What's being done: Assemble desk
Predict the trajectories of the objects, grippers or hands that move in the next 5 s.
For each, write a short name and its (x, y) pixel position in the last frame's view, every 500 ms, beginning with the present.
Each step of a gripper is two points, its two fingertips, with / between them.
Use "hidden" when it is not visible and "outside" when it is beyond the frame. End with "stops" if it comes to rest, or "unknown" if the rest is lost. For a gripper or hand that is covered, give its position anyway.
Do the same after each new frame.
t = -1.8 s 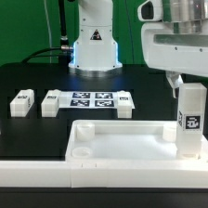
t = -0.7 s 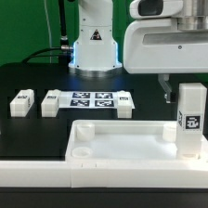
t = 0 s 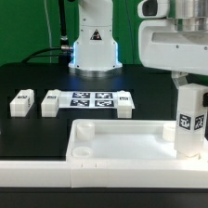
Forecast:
gripper: (191, 102)/(206, 105) (199, 102)/(206, 106) (182, 97)/outside (174, 101)/outside (177, 105)/outside (187, 104)/(206, 107) (196, 106)/(206, 111) (202, 105)/outside (182, 102)/outside (169, 107)/outside (178, 109)/outside

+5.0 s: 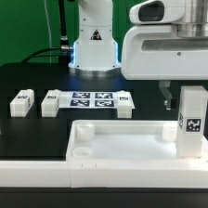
white desk top: (136, 143) (136, 143) (136, 143) (136, 143) (136, 143) (136, 143) (136, 143) (136, 143) (136, 143) (132, 139) (130, 139)
gripper: (178, 109)/outside (184, 107)/(204, 110) (193, 107)/(203, 113) (198, 107)/(203, 113) (178, 104)/outside (171, 106)/outside (179, 107)/outside (184, 107)/(202, 111) (189, 106)/(197, 113) (198, 107)/(198, 114) (202, 107)/(201, 113)

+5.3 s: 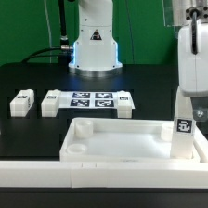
gripper: (204, 103)/(203, 116) outside outside (198, 54)/outside (187, 59)/outside (171, 84)/outside (151, 93)/(188, 91) (132, 99)/(166, 97) (116, 100)/(147, 99) (112, 99)/(142, 99) (108, 104)/(138, 104)

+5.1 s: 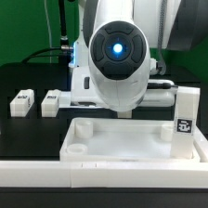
white desk leg: (124, 104) (124, 104) (124, 104) (121, 104) (120, 104) (115, 96) (108, 82) (97, 71) (88, 68) (77, 73) (70, 81)
gripper: (108, 105)/(138, 105) (109, 104)/(139, 104) (107, 108)/(136, 109) (111, 109)/(130, 109) (113, 109)/(126, 109) (107, 91)/(122, 91) (97, 75)/(112, 74) (82, 42)/(100, 41) (76, 44)/(95, 43) (58, 37)/(81, 38) (54, 42)/(75, 44)

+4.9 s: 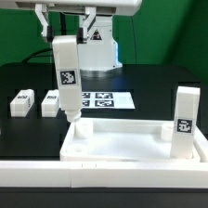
white desk leg: (185, 123) (185, 123) (185, 123) (185, 123) (185, 123) (184, 123) (182, 123) (181, 121) stops
white desk top: (131, 142) (131, 142) (131, 142) (131, 142) (131, 142) (130, 142) (128, 142) (127, 142) stops
white desk leg: (68, 77) (76, 94) (82, 100) (82, 102) (79, 107) (74, 108) (74, 113) (74, 116) stops
gripper: (54, 41)/(76, 43) (62, 57)/(85, 59) (70, 65)/(91, 67) (72, 67)/(93, 69) (70, 72)/(91, 74) (63, 72)/(83, 74) (65, 81)/(85, 83) (63, 81)/(89, 85) (53, 80)/(98, 87) (56, 80)/(102, 84) (64, 85)/(109, 85)

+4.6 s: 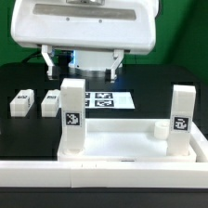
white desk leg: (181, 121) (181, 121) (181, 121) (181, 121) (184, 121) (191, 123) stops
white desk top: (126, 142) (126, 142) (126, 142) (126, 142) (129, 142) (136, 143) stops
white desk leg: (73, 117) (75, 117) (75, 117) (75, 117) (75, 117) (77, 119) (79, 118) (82, 118) (82, 118) (82, 118) (78, 118)
gripper: (62, 79)/(107, 80) (62, 86)/(107, 85) (55, 89)/(101, 88) (51, 96)/(97, 97) (65, 97)/(84, 98) (71, 97)/(79, 101) (84, 96)/(83, 100) (83, 96)/(93, 104) (74, 97)/(102, 105) (60, 100)/(99, 102) (64, 101)/(92, 102)

